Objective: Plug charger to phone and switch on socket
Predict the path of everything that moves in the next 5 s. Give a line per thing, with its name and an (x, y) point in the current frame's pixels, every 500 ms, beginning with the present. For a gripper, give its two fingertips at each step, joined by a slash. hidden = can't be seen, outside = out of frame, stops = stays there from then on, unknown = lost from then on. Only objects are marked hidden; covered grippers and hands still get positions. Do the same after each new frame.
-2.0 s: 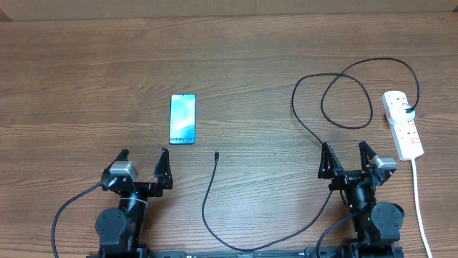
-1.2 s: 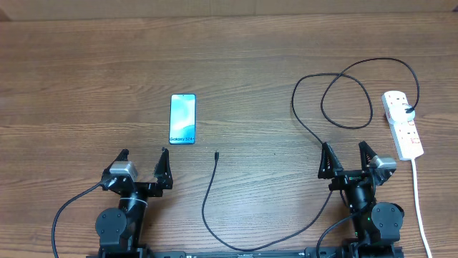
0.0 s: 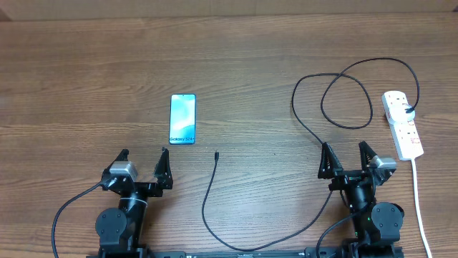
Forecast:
robot's left gripper: (127, 151)/(163, 151) (127, 151)/(163, 151) (127, 151)/(163, 151) (127, 151)/(163, 151) (127, 151)/(163, 151) (123, 151)/(160, 150) (116, 153)/(157, 153) (95, 116)/(144, 113) (145, 91)/(155, 89) (154, 97)/(177, 90) (161, 105)/(194, 101)

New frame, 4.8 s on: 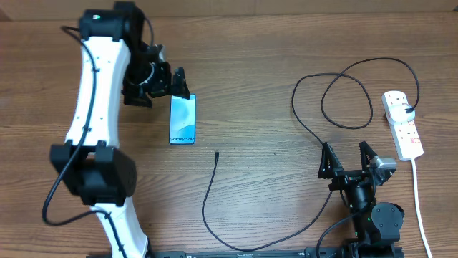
robot's left gripper: (154, 104)/(188, 97) (169, 114)/(201, 112) (165, 113)/(197, 113) (174, 114)/(185, 114) (179, 121)/(179, 121) (183, 126)/(184, 126) (189, 126)/(198, 123) (180, 128)/(209, 120) (171, 104)/(202, 99) (175, 102)/(207, 105) (169, 92)/(203, 95)

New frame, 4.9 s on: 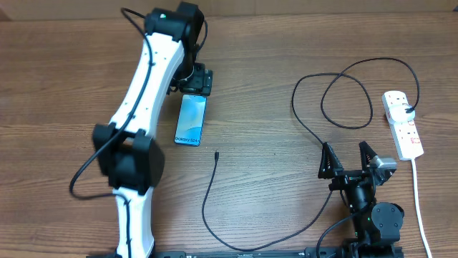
robot's left gripper: (170, 92)/(204, 95) (173, 107)/(206, 109) (174, 119)/(205, 121) (176, 126)/(203, 128) (174, 136)/(205, 133) (175, 126)/(206, 122) (174, 128)/(205, 126) (174, 129)/(205, 127) (174, 131)/(205, 128) (174, 131)/(203, 125) (173, 129)/(204, 124)
robot's right gripper: (326, 144)/(360, 143) (326, 144)/(360, 143) (326, 144)/(360, 143) (326, 144)/(360, 143) (326, 144)/(360, 143) (326, 144)/(360, 143) (326, 144)/(360, 143) (326, 144)/(360, 143) (317, 147)/(349, 141) (328, 122)/(365, 118) (319, 93)/(354, 90)

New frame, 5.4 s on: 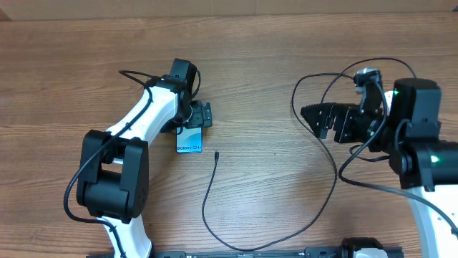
robot's left gripper: (175, 126)/(206, 122) (172, 125)/(204, 121) (172, 122)/(203, 119) (173, 123)/(204, 120) (173, 126)/(204, 123) (172, 130)/(202, 128) (174, 133)/(205, 131) (176, 117)/(208, 114) (178, 111)/(209, 109) (178, 120)/(209, 118) (176, 123)/(207, 121)
robot's right gripper: (303, 111)/(334, 111) (296, 124)/(325, 129) (296, 125)/(324, 131) stops

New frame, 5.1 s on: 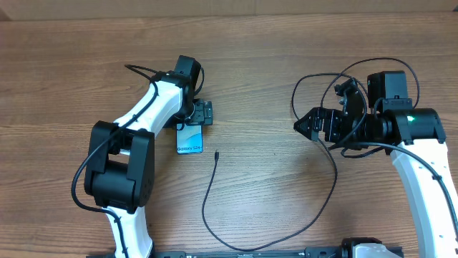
robot's left gripper: (175, 123)/(206, 121) (175, 126)/(205, 125) (175, 126)/(206, 125) (176, 129)/(203, 127) (177, 130)/(201, 128) (178, 130)/(200, 124) (183, 135)/(204, 127) (184, 136)/(205, 128) (184, 136)/(205, 128) (183, 136)/(207, 127) (182, 132)/(205, 122)
robot's right gripper: (296, 127)/(325, 133) (296, 127)/(325, 133) (296, 129)/(325, 136) (296, 130)/(325, 137) (296, 130)/(325, 137) (293, 129)/(321, 137) (238, 130)/(264, 132) (193, 150)/(215, 147) (189, 144)/(201, 143) (196, 143)/(198, 143) (200, 139)/(200, 139)

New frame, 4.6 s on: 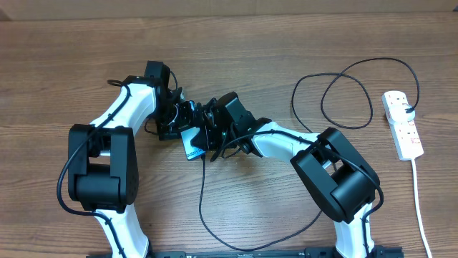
blue-screen Galaxy smartphone: (189, 130) (198, 122) (211, 103) (223, 85) (218, 82) (209, 83) (200, 84) (190, 95) (182, 104) (174, 104) (161, 104)
robot's left gripper: (182, 136)/(208, 126) (185, 120)/(204, 110) (203, 82)/(201, 73) (202, 79)/(199, 70) (207, 83)/(207, 73) (207, 83)/(207, 77) (207, 81)/(207, 81) (203, 88)/(203, 88) (186, 106)/(187, 106) (178, 104)/(178, 104) (167, 105)/(167, 105)
robot's right gripper: (195, 143)/(195, 143) (203, 133)/(203, 133) (208, 103)/(208, 103) (230, 94)/(230, 94) (209, 101)/(209, 101) (200, 97)/(200, 97) (199, 97)/(202, 100) (212, 93)/(220, 102) (243, 146)/(260, 151) (195, 163)/(217, 157) (203, 155)/(215, 153)

